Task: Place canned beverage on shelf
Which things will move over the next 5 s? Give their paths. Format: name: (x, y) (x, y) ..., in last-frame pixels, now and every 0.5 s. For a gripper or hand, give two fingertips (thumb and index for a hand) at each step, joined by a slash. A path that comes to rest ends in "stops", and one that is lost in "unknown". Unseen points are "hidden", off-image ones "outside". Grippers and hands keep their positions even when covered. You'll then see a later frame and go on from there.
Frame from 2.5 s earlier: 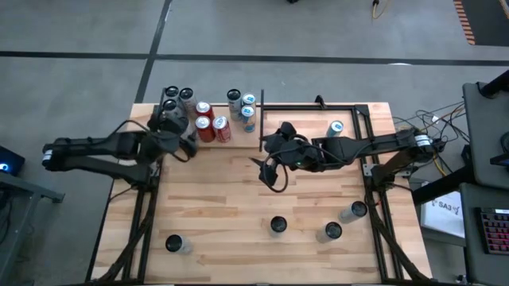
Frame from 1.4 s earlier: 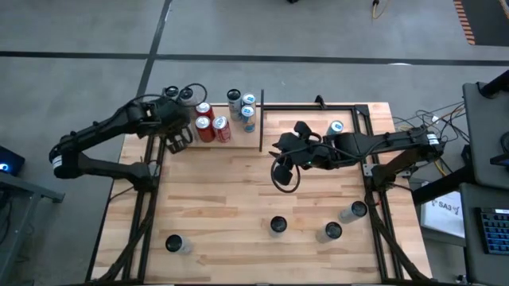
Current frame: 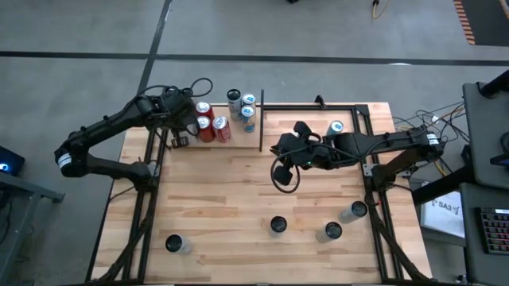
robot's left gripper: (185, 123)/(185, 123) (176, 121)/(176, 121) (178, 125)/(178, 125) (174, 123)/(174, 123) (173, 124)/(173, 124) (174, 117)/(174, 117) (186, 140)/(186, 140) (181, 128)/(181, 128) (177, 124)/(177, 124) (184, 126)/(184, 126) (184, 124)/(184, 124)

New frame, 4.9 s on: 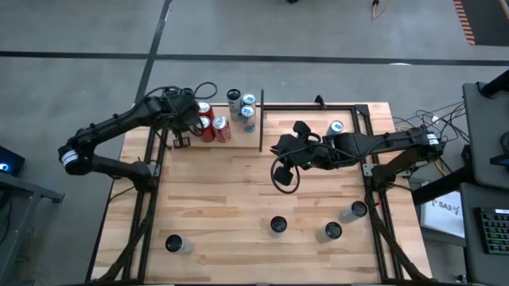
robot's left gripper: (184, 124)/(184, 124) (184, 122)/(184, 122) (184, 112)/(184, 112) (186, 114)/(186, 114) (183, 113)/(183, 113) (185, 122)/(185, 122) (185, 120)/(185, 120) (185, 118)/(185, 118) (184, 113)/(184, 113) stops

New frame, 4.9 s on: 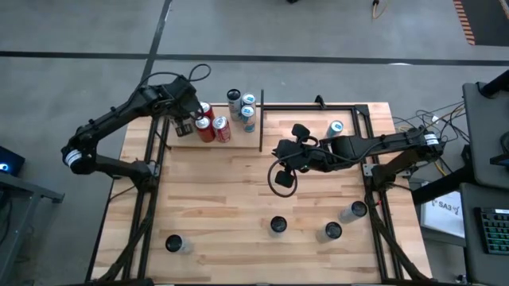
robot's left gripper: (186, 112)/(186, 112) (185, 111)/(185, 111) (188, 112)/(188, 112) (206, 146)/(206, 146) (209, 167)/(209, 167) (201, 153)/(201, 153) (193, 143)/(193, 143) stops
robot's right gripper: (272, 153)/(272, 152) (272, 153)/(272, 152) (272, 153)/(272, 152) (269, 156)/(270, 155) (261, 159)/(262, 158) (285, 131)/(286, 130) (318, 120)/(319, 119) (315, 126)/(327, 121) (319, 123)/(334, 117) (324, 123)/(339, 118) (328, 130)/(342, 125)

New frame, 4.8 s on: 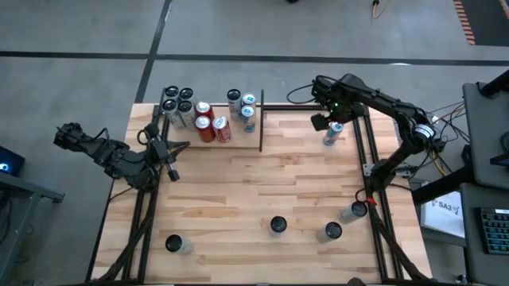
light blue slim can: (333, 133) (334, 133) (334, 133) (334, 133) (334, 133) (330, 132) (311, 127) (283, 142) (262, 169) (253, 183) (252, 185)
robot's left gripper: (190, 142)/(190, 142) (190, 142)/(190, 142) (190, 142)/(190, 142) (190, 142)/(190, 142) (190, 142)/(190, 142) (190, 142)/(190, 142) (197, 147)/(197, 147) (217, 159)/(217, 159) (234, 167)/(238, 182) (243, 178)/(247, 197) (231, 185)/(238, 202)
robot's right gripper: (326, 129)/(341, 124) (329, 130)/(343, 124) (326, 127)/(340, 122) (328, 122)/(343, 117) (329, 128)/(344, 123) (329, 133)/(339, 129) (320, 122)/(330, 117) (289, 150)/(295, 138) (263, 186)/(266, 172) (258, 189)/(261, 176) (256, 191)/(259, 177)

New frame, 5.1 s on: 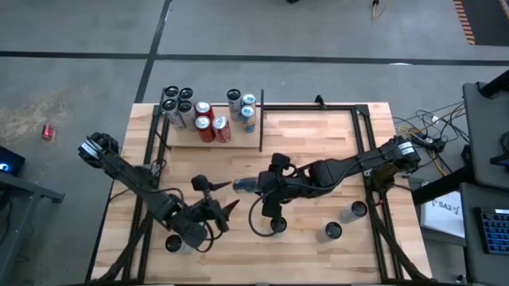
light blue slim can: (251, 185) (251, 184) (248, 184) (245, 184) (244, 183) (244, 183) (241, 178) (236, 174) (228, 177) (237, 176) (237, 173)
hand on the left: outside outside outside outside outside outside outside outside outside (42, 122)/(54, 117) (19, 116)/(26, 118)
robot's left gripper: (231, 182)/(239, 198) (236, 181)/(243, 198) (239, 176)/(247, 194) (241, 171)/(250, 190) (243, 174)/(249, 186) (243, 174)/(248, 186) (240, 172)/(246, 183) (232, 165)/(237, 178) (228, 167)/(232, 180) (234, 168)/(239, 181) (234, 166)/(239, 179)
robot's right gripper: (256, 191)/(259, 177) (256, 190)/(258, 177) (254, 190)/(257, 177) (251, 192)/(254, 178) (251, 191)/(254, 177) (250, 192)/(254, 176) (253, 188)/(256, 169) (257, 176)/(261, 157) (248, 180)/(253, 161) (240, 182)/(245, 162) (230, 177)/(236, 159)

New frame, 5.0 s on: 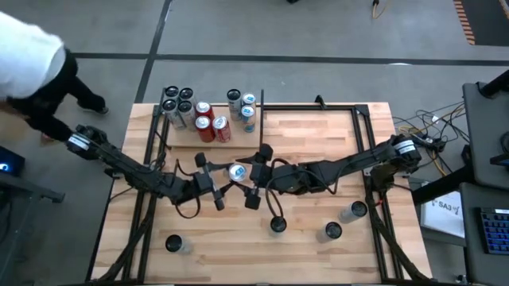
light blue slim can: (237, 173) (238, 169) (242, 159) (248, 147) (247, 140) (245, 135) (245, 135) (246, 134) (247, 133) (243, 130) (242, 128)
red soda can: (47, 132) (47, 129) (65, 102) (87, 69) stops
hand on the left: (19, 116)/(26, 118) (32, 115)/(41, 118) (30, 113)/(41, 117) (25, 111)/(37, 115) outside outside outside outside outside outside outside
hand on the right: outside outside outside outside outside outside outside (437, 10)/(438, 17) outside (230, 10)/(235, 14) (122, 7)/(129, 11)
robot's left gripper: (234, 166)/(239, 179) (232, 162)/(240, 179) (228, 158)/(236, 177) (216, 155)/(224, 177) (209, 151)/(216, 174) stops
robot's right gripper: (230, 177)/(236, 159) (231, 173)/(235, 160) (234, 162)/(239, 149) (242, 149)/(247, 138) (242, 140)/(249, 131) (241, 137)/(248, 129) (241, 137)/(248, 129) (241, 136)/(249, 128) (242, 134)/(249, 126) (237, 132)/(245, 125) (237, 131)/(244, 124)

